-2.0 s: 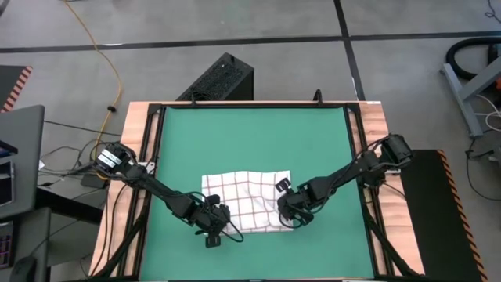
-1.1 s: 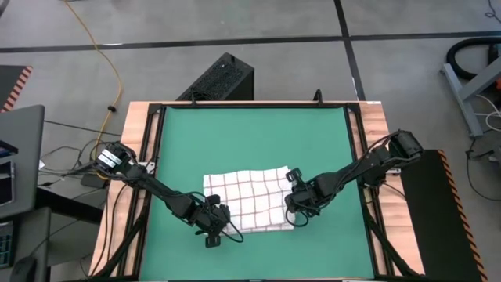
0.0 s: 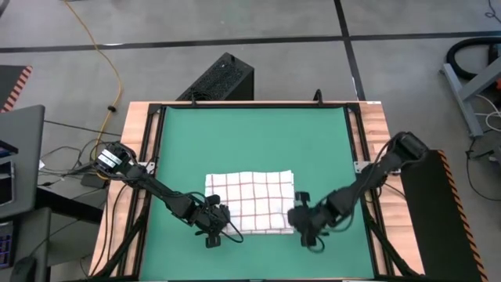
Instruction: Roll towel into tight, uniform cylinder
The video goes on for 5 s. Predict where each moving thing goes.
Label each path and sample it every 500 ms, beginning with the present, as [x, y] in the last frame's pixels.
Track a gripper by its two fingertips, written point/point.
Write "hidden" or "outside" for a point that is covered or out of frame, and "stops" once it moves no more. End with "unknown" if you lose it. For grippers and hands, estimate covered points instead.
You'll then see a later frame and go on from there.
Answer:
white red-checked towel: [250, 203] [250, 203] [250, 203] [248, 202] [246, 202] [245, 201] [250, 201] [255, 200] [259, 197] [264, 189] [265, 185]
robot's left gripper: [219, 225]/[219, 225] [219, 225]/[219, 225] [220, 225]/[220, 225] [217, 216]/[217, 216] [200, 223]/[200, 223] [206, 217]/[206, 217] [204, 227]/[204, 227] [226, 229]/[226, 229] [239, 224]/[239, 224] [223, 209]/[223, 209] [227, 201]/[227, 201]
robot's right gripper: [291, 226]/[290, 219] [283, 230]/[283, 223] [288, 232]/[288, 225] [283, 232]/[283, 225] [286, 233]/[286, 226] [277, 241]/[277, 233] [276, 240]/[276, 233] [263, 241]/[264, 234] [264, 224]/[266, 218] [281, 217]/[284, 213] [272, 185]/[274, 180]

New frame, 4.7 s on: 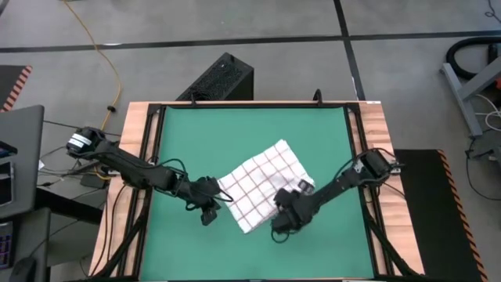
white red-checked towel: [265, 186] [265, 185] [265, 185] [265, 185] [269, 185] [273, 186] stops
robot's left gripper: [221, 208]/[221, 208] [227, 200]/[227, 200] [227, 199]/[227, 200] [223, 203]/[223, 204] [228, 210]/[228, 210] [230, 217]/[229, 218] [230, 208]/[226, 216] [231, 206]/[227, 215] [234, 214]/[229, 222] [242, 212]/[238, 219] [242, 207]/[239, 215]
robot's right gripper: [289, 198]/[291, 194] [273, 191]/[274, 187] [258, 228]/[259, 222] [249, 229]/[250, 223] [282, 235]/[282, 230] [288, 239]/[289, 233] [276, 236]/[279, 225] [281, 240]/[284, 229] stops

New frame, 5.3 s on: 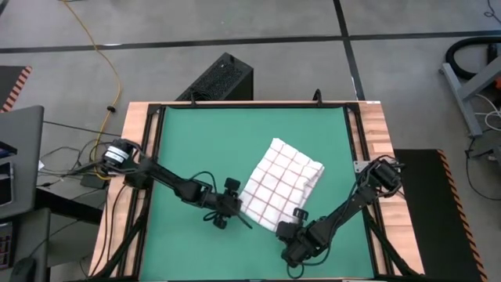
white red-checked towel: [280, 186] [279, 185] [243, 180] [238, 175] [241, 146] [222, 97] [225, 139] [228, 164] [230, 177] [229, 183] [228, 187]
robot's left gripper: [243, 201]/[241, 208] [242, 199]/[242, 199] [222, 161]/[222, 161] [212, 154]/[212, 154] [213, 118]/[213, 118] [203, 81]/[204, 81] [204, 151]/[204, 151] [205, 201]/[205, 201] [209, 213]/[209, 213] [206, 217]/[206, 217] [208, 222]/[208, 224]
robot's right gripper: [285, 234]/[286, 233] [277, 220]/[277, 220] [265, 167]/[265, 167] [258, 153]/[259, 153] [253, 108]/[254, 107] [245, 84]/[245, 84] [245, 150]/[245, 149] [256, 194]/[256, 193] [261, 221]/[262, 213] [250, 196]/[252, 187] [248, 164]/[253, 159]

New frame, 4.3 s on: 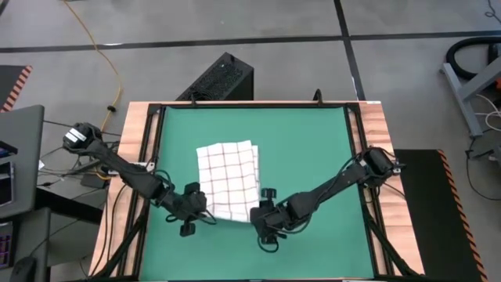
white red-checked towel: [229, 182] [229, 185] [228, 189] [227, 193] [227, 193] [228, 193] [229, 194] [236, 199] [242, 202] stops
robot's left gripper: [207, 216]/[207, 216] [206, 216]/[206, 217] [209, 231]/[209, 233] [211, 232]/[211, 233] [211, 233]/[211, 234] [211, 232]/[211, 233] [211, 233]/[211, 234] [210, 233]/[210, 234] [211, 232]/[211, 233] [212, 231]/[212, 232] [203, 235]/[202, 237]
robot's right gripper: [256, 222]/[256, 212] [249, 175]/[254, 169] [245, 152]/[251, 147] [242, 154]/[248, 151] [240, 150]/[246, 147] [240, 152]/[241, 151] [244, 154]/[244, 153] [261, 162]/[261, 161] [271, 169]/[271, 169] [277, 175]/[277, 175] [275, 176]/[275, 175]

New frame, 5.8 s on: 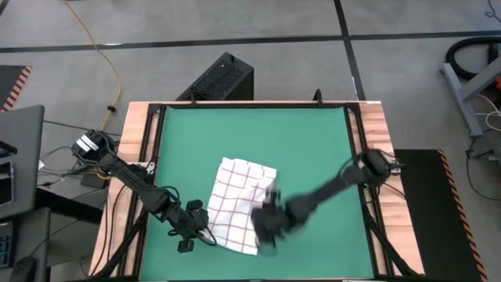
robot's right gripper: [257, 217]/[259, 207] [260, 241]/[259, 232] [258, 249]/[256, 239] [259, 249]/[256, 241] [259, 247]/[256, 241] [259, 246]/[259, 245] [260, 251]/[260, 251] [260, 257]/[257, 250] [261, 251]/[256, 242] [259, 249]/[254, 240] [262, 253]/[258, 244]

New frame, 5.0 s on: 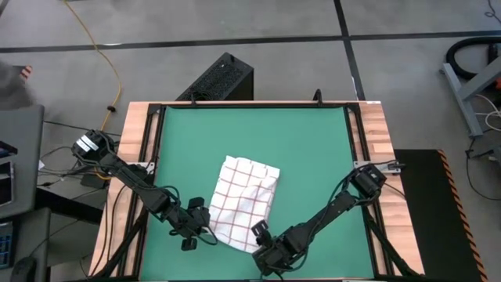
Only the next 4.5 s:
white red-checked towel: [242, 204] [242, 204] [243, 205] [248, 211] [254, 219] [254, 220] [255, 221] [256, 221] [260, 214] [255, 202]
robot's left gripper: [209, 230]/[209, 232] [209, 230]/[209, 232] [209, 230]/[209, 232] [210, 229]/[210, 231] [211, 230]/[211, 232] [212, 230]/[211, 232] [216, 232]/[216, 234] [218, 233]/[218, 236] [219, 233]/[219, 235] [230, 225]/[230, 227]
robot's right gripper: [262, 252]/[257, 244] [259, 248]/[255, 241] [260, 247]/[259, 247] [258, 256]/[258, 256] [258, 271]/[258, 270] outside/[258, 274] [249, 267]/[251, 256] [265, 244]/[266, 242] [277, 233]/[278, 233] [273, 215]/[274, 214]

